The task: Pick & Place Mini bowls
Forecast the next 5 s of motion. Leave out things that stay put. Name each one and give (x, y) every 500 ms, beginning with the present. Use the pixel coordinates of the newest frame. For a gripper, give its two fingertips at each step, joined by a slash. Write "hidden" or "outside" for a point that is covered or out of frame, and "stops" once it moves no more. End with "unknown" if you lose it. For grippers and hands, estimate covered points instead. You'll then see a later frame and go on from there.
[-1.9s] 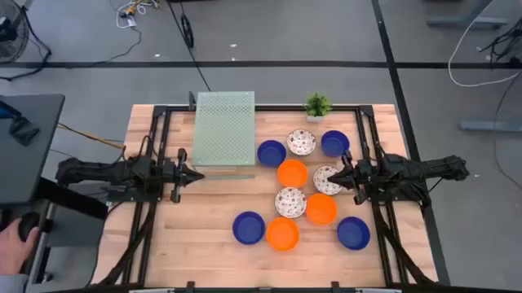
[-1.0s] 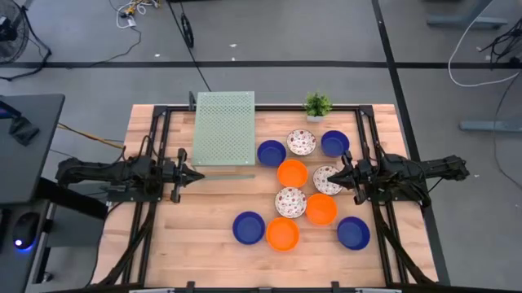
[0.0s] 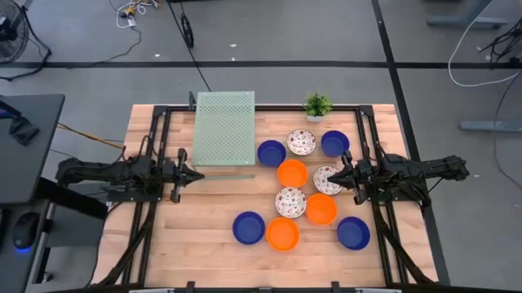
blue bowl: (249, 228) (249, 228) (249, 228) (249, 228) (249, 228) (249, 225) (243, 213) (223, 156) (209, 110) stops
robot's left gripper: (205, 176)/(205, 177) (200, 175)/(200, 175) (215, 201)/(214, 202) (232, 228)/(229, 236) (244, 237)/(240, 245) (243, 239)/(243, 239) (239, 237)/(239, 237) (226, 164)/(226, 164) (217, 121)/(217, 121) (216, 117)/(216, 117) (217, 113)/(219, 117)

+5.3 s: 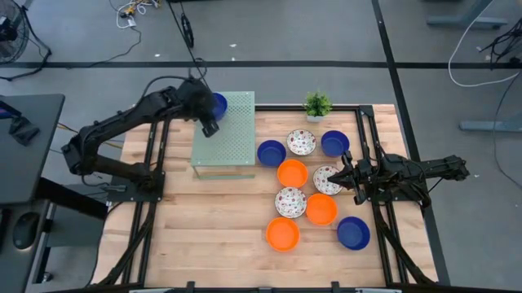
orange bowl: (282, 234) (282, 234) (282, 234) (282, 234) (282, 234) (282, 234) (282, 234) (282, 234) (279, 232) (260, 197) (244, 131)
robot's left gripper: (213, 108)/(218, 115) (203, 128)/(204, 135) (219, 182)/(218, 186) (218, 201)/(217, 204) stops
robot's right gripper: (328, 180)/(328, 179) (328, 180)/(328, 179) (328, 180)/(328, 179) (340, 178)/(339, 177) (313, 207)/(312, 206) (296, 240)/(292, 233) (295, 249)/(290, 242) (293, 250)/(290, 246) (292, 248)/(292, 247) (265, 220)/(265, 220) (249, 129)/(249, 129)

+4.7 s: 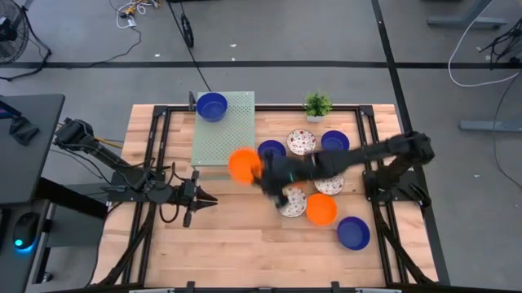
orange bowl: (245, 166) (243, 108) stops
robot's right gripper: (252, 178)/(252, 178) (245, 122)/(245, 122) (244, 120)/(244, 120) (242, 119)/(242, 115) (260, 145)/(259, 139) (287, 220)/(287, 218) (290, 223)/(288, 214) (288, 218)/(287, 212) stops

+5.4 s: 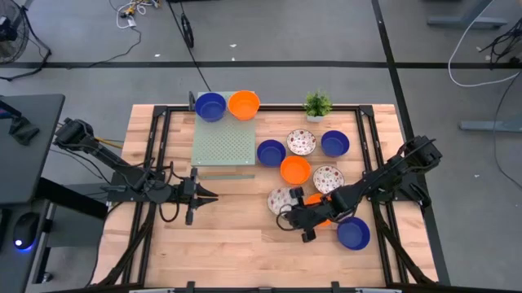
white floral bowl: (284, 203) (247, 180) (231, 151) (222, 135) stops
robot's right gripper: (285, 218)/(285, 218) (251, 194)/(251, 194) (230, 157)/(230, 157) (227, 148)/(227, 148) (228, 150)/(228, 150) (228, 152)/(227, 152) (228, 154)/(226, 151) (231, 150)/(229, 140) (280, 182)/(278, 173) (322, 200)/(323, 195) (294, 195)/(293, 189)

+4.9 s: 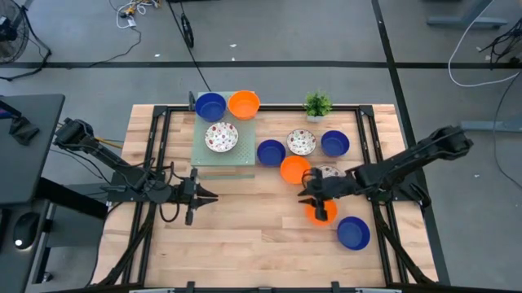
orange bowl: (295, 170) (295, 170) (293, 173) (277, 167) (256, 142) (251, 125) (246, 109) (243, 100) (243, 103) stops
robot's right gripper: (297, 201)/(297, 195) (292, 187)/(292, 182) (292, 185)/(293, 181) (277, 192)/(277, 192) (248, 141)/(248, 141) (242, 111)/(242, 110) (242, 113)/(242, 112) (243, 114)/(243, 113) (243, 116)/(243, 115) (244, 117)/(244, 113) (251, 117)/(251, 109)

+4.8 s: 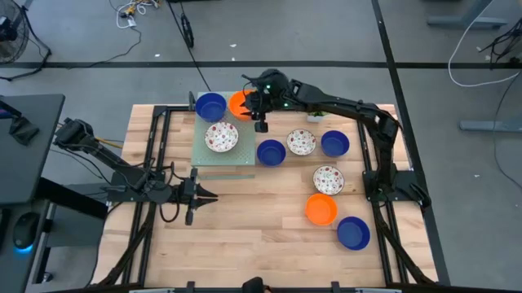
blue bowl: (353, 234) (353, 234) (353, 234) (353, 234) (353, 234) (356, 233) (316, 247) (272, 225) (263, 222) (258, 218) (253, 214)
robot's left gripper: (218, 197)/(218, 200) (218, 197)/(218, 200) (218, 197)/(218, 200) (221, 186)/(221, 189) (223, 188)/(223, 191) (223, 190)/(222, 194) (234, 207)/(234, 209) (254, 213)/(251, 224) (255, 211)/(249, 224) (252, 218)/(246, 227) (241, 233)/(240, 234)
robot's right gripper: (242, 114)/(241, 107) (275, 154)/(274, 149) (306, 210)/(305, 209) (336, 248)/(337, 245) (336, 243)/(343, 234) (341, 241)/(343, 238) (320, 262)/(319, 261) (284, 238)/(284, 238) (276, 232)/(276, 232) (271, 229)/(271, 228) (264, 231)/(259, 225)

